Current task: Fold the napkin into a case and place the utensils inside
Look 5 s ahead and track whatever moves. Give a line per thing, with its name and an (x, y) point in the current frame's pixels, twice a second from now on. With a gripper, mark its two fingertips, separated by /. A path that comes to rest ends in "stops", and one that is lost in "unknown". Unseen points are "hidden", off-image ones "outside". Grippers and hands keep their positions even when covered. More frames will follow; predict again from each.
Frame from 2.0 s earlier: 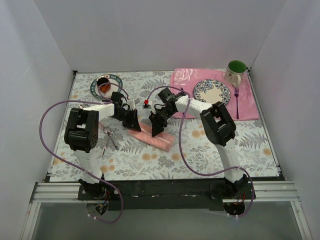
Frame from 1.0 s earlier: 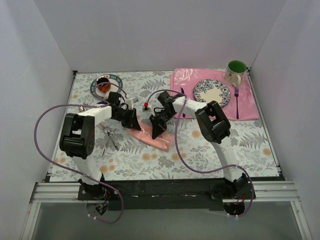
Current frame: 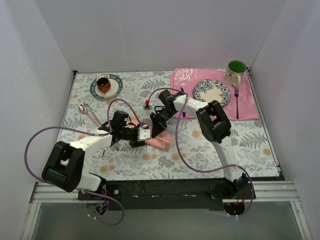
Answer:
robot's left gripper: (148, 134)/(148, 144) (152, 132)/(151, 139) (153, 135)/(153, 136) (153, 137)/(153, 138) (153, 139)/(153, 140) (151, 136)/(152, 137) (153, 138)/(154, 138) (155, 139)/(156, 140) (156, 139)/(156, 139) (156, 139)/(156, 139) (156, 136)/(159, 137)
robot's right gripper: (152, 137)/(152, 137) (152, 137)/(152, 137) (153, 136)/(153, 136) (159, 129)/(160, 128) (163, 135)/(164, 135) (163, 134)/(164, 133) (168, 127)/(169, 125) (168, 129)/(169, 126) (170, 138)/(172, 133) (171, 138)/(171, 136) (170, 137)/(170, 137)

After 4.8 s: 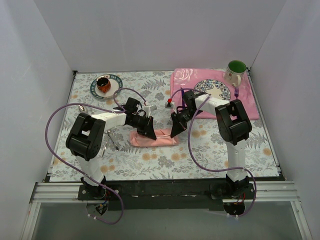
robot's left gripper: (156, 139)/(157, 139) (159, 133)/(162, 135) (166, 135)/(169, 138) (167, 134)/(170, 137) (168, 136)/(170, 139) (169, 139)/(170, 140) (169, 142)/(169, 142) (168, 143)/(168, 144) (166, 144)/(167, 145) (161, 142)/(162, 143) (161, 144)/(162, 144)

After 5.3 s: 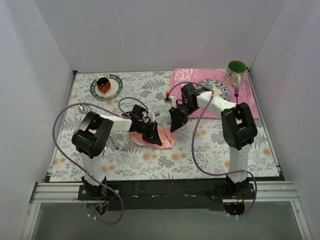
salmon pink folded napkin: (153, 137) (153, 137) (153, 137) (153, 137) (153, 136) (153, 135) (153, 134) (152, 133) (152, 132) (153, 129) (154, 128)
robot's left gripper: (162, 145)/(162, 145) (162, 144)/(163, 144) (162, 144)/(162, 144) (162, 144)/(163, 144) (162, 144)/(163, 144) (162, 143)/(163, 143) (160, 140)/(160, 140) (158, 138)/(159, 137) (159, 137)/(159, 136) (161, 135)/(161, 134) (163, 132)/(164, 132)

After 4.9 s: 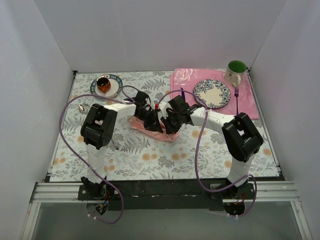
robot's right gripper: (167, 133)/(167, 133) (167, 133)/(167, 133) (170, 130)/(170, 130) (171, 129)/(172, 128) (169, 130)/(171, 129) (170, 130)/(170, 130) stops

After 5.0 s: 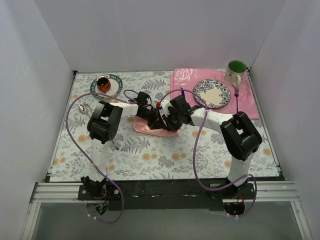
robot's left gripper: (167, 130)/(168, 129) (165, 127)/(167, 125) (142, 114)/(149, 111) (146, 123)/(150, 134) (148, 126)/(149, 133) (151, 126)/(151, 127) (159, 121)/(159, 121) (164, 121)/(164, 122) (143, 121)/(147, 123) (139, 106)/(144, 113) (142, 113)/(143, 118)
robot's right gripper: (168, 129)/(168, 129) (168, 129)/(168, 129) (168, 128)/(168, 128) (168, 128)/(168, 128) (168, 128)/(168, 128) (168, 128)/(168, 128) (172, 126)/(172, 126) (174, 125)/(174, 125) (167, 129)/(167, 129) stops

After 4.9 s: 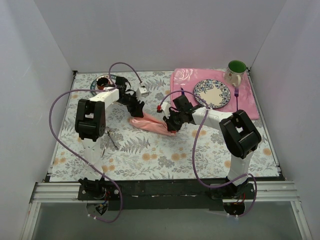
salmon pink folded napkin: (153, 124) (154, 132) (154, 136) (154, 138) (155, 137) (156, 134) (159, 132) (162, 131) (165, 131) (164, 132) (162, 133)
robot's left gripper: (141, 110)/(144, 117) (140, 127)/(140, 128) (136, 119)/(140, 126) (142, 133)/(145, 143) (146, 136)/(147, 141) (149, 132)/(149, 133) (151, 130)/(151, 131) (154, 128)/(154, 129) (152, 131)/(153, 132) stops
robot's right gripper: (168, 130)/(168, 130) (169, 133)/(169, 133) (170, 137)/(170, 137) (170, 138)/(170, 138) (169, 138)/(169, 138) (170, 138)/(170, 138) (171, 138)/(171, 138) (171, 140)/(173, 137) (167, 113)/(170, 110) (163, 118)/(167, 116) (162, 123)/(162, 123)

